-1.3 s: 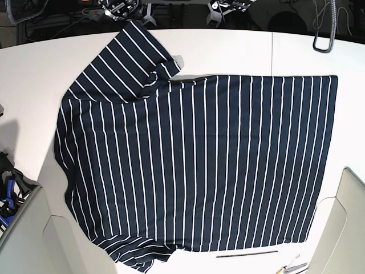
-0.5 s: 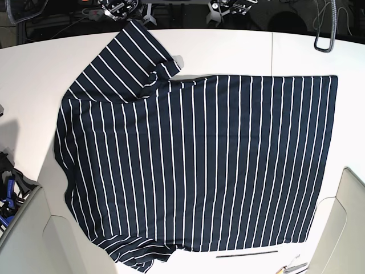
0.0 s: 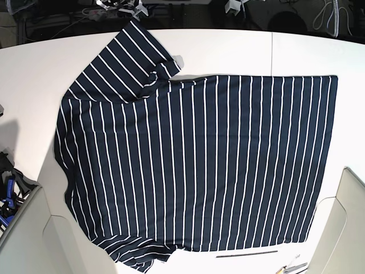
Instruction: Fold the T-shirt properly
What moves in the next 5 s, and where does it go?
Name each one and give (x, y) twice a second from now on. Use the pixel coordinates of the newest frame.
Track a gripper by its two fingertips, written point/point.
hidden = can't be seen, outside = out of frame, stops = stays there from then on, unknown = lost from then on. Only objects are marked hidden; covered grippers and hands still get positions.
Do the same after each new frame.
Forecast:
robot's left gripper: outside outside outside (303, 11)/(293, 8) (314, 28)/(295, 24) (316, 55)/(298, 51) (352, 80)/(331, 80) (348, 79)/(332, 85) (336, 79)/(321, 83) (318, 76)/(315, 77) (317, 78)/(317, 78)
robot's right gripper: outside outside outside (78, 35)/(78, 35) (77, 57)/(60, 59) (87, 48)/(71, 48) (119, 51)/(103, 51) (121, 51)/(105, 51) (126, 52)/(110, 51) (120, 51)/(115, 51) (123, 55)/(123, 55)

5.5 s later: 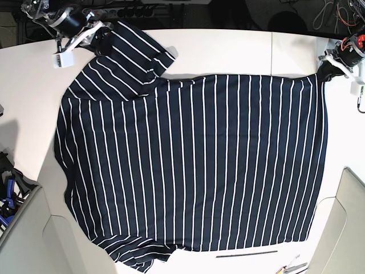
navy striped T-shirt: (186, 156) (187, 164) (187, 171) (186, 188) (188, 190) stops
robot's left gripper: (315, 77)/(314, 77) (321, 87)/(320, 87) (335, 123)/(334, 123) (337, 150)/(336, 150) (324, 168)/(323, 168) (326, 162)/(315, 164) (332, 160)/(322, 162) (330, 141)/(319, 142) (336, 118)/(325, 121) (330, 118)/(318, 123) (332, 131)/(322, 140)
robot's right gripper: (111, 53)/(110, 53) (91, 56)/(91, 56) (68, 108)/(67, 108) (56, 155)/(56, 155) (69, 184)/(69, 184) (82, 185)/(71, 180) (56, 193)/(45, 185) (32, 140)/(23, 131) (31, 115)/(23, 107) (39, 121)/(32, 112) (60, 138)/(54, 129)

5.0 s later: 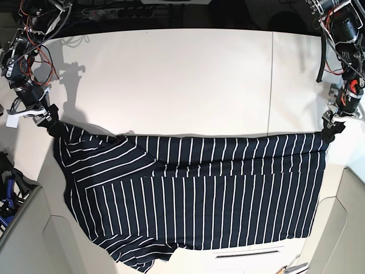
navy striped T-shirt: (187, 191) (187, 191) (187, 191) (186, 191) (185, 181) (184, 170) (184, 155) (183, 141) (182, 133) (182, 128) (181, 124)
robot's left gripper: (332, 131)/(322, 140) (326, 139)/(316, 147) (317, 143)/(316, 144) (310, 144)/(309, 144) (316, 135)/(315, 136) (315, 120)/(314, 121) (324, 104)/(323, 104) (328, 87)/(327, 87) (326, 79)/(325, 79) (326, 77)/(325, 76) (329, 73)/(328, 73)
robot's right gripper: (60, 138)/(54, 129) (78, 154)/(71, 145) (75, 151)/(74, 151) (78, 148)/(77, 148) (73, 138)/(73, 137) (73, 115)/(72, 115) (69, 97)/(68, 96) (62, 79)/(61, 79) (61, 73)/(60, 72) (55, 62)/(55, 62) (57, 60)/(56, 60)

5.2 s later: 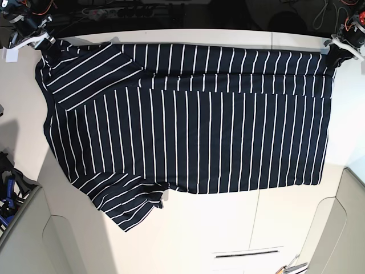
robot's left gripper: (329, 68)/(328, 68) (332, 69)/(327, 69) (364, 76)/(355, 79) outside/(353, 117) (347, 157)/(334, 161) (337, 156)/(325, 164) (328, 158)/(317, 166) (323, 160)/(312, 167) (313, 164)/(300, 171) (303, 166)/(302, 166) (312, 172)/(311, 172)
robot's right gripper: (56, 60)/(56, 60) (56, 61)/(50, 57) (13, 80)/(8, 75) (10, 142)/(1, 137) (35, 171)/(25, 164) (42, 175)/(34, 167) (50, 167)/(42, 159) (71, 183)/(63, 175) (91, 184)/(81, 178) (85, 183)/(84, 182) (80, 188)/(79, 188)

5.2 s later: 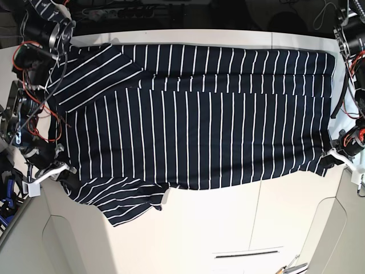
navy striped T-shirt: (182, 120) (180, 109) (178, 99) (177, 94) (176, 91) (175, 89) (174, 87) (174, 87) (174, 87) (172, 87) (176, 84)
robot's left gripper: (321, 166)/(320, 166) (329, 157)/(328, 157) (332, 139)/(331, 138) (331, 119)/(330, 119) (324, 104)/(323, 104) (318, 101)/(317, 100) (318, 101)/(318, 101) (318, 101)/(317, 101) (318, 101)/(317, 101) (318, 101)/(317, 101) (334, 117)/(334, 116)
robot's right gripper: (75, 188)/(74, 188) (72, 163)/(71, 163) (64, 144)/(63, 144) (65, 128)/(64, 128) (64, 109)/(63, 109) (68, 103)/(55, 101) (36, 142)/(24, 137) (80, 153)/(68, 147) (107, 157)/(96, 153) (96, 169)/(96, 169) (80, 139)/(80, 139)

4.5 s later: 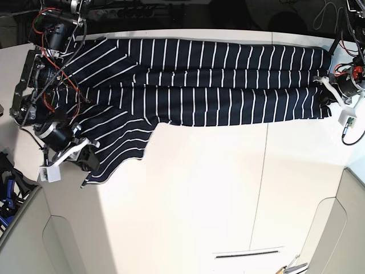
navy striped T-shirt: (172, 87) (176, 84) (180, 81) (182, 79) (182, 79) (182, 79) (182, 79) (181, 80) (184, 86) (205, 96) (194, 95)
robot's left gripper: (318, 101)/(317, 101) (334, 117)/(334, 116) (332, 115)/(331, 115) (330, 108)/(323, 106) (352, 113)/(338, 111) (349, 92)/(336, 92) (327, 86)/(314, 85) (315, 86)/(313, 86) (318, 106)/(317, 106) (345, 131)/(343, 130) (294, 131)/(292, 130)
robot's right gripper: (96, 169)/(96, 169) (80, 139)/(80, 139) (78, 104)/(78, 104) (85, 91)/(72, 91) (49, 109)/(44, 109) (77, 91)/(77, 91) (86, 82)/(86, 82) (88, 83)/(88, 83) (80, 93)/(80, 93) (57, 104)/(57, 104) (57, 104)/(57, 104)

